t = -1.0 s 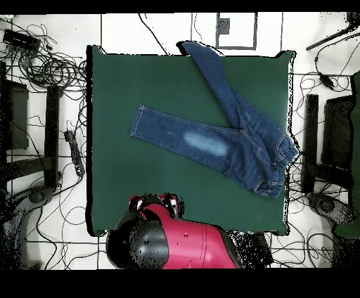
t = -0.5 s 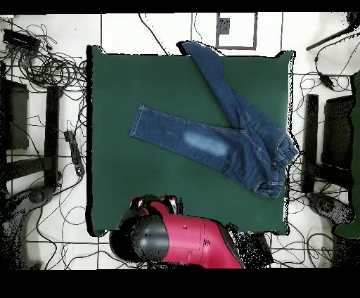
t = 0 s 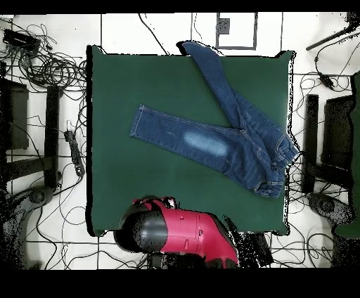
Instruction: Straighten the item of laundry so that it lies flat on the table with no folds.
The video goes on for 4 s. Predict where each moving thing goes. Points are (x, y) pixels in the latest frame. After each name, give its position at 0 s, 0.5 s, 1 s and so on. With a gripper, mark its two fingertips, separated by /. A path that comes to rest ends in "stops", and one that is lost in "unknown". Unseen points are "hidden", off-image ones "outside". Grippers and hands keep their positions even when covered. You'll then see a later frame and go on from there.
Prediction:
gripper: (153, 201)/(166, 201) (151, 200)/(164, 199) (146, 204)/(158, 203) (145, 206)/(157, 204) (146, 198)/(157, 195) (149, 180)/(160, 177) (156, 167)/(167, 164) (159, 157)/(169, 154) (155, 146)/(165, 143)

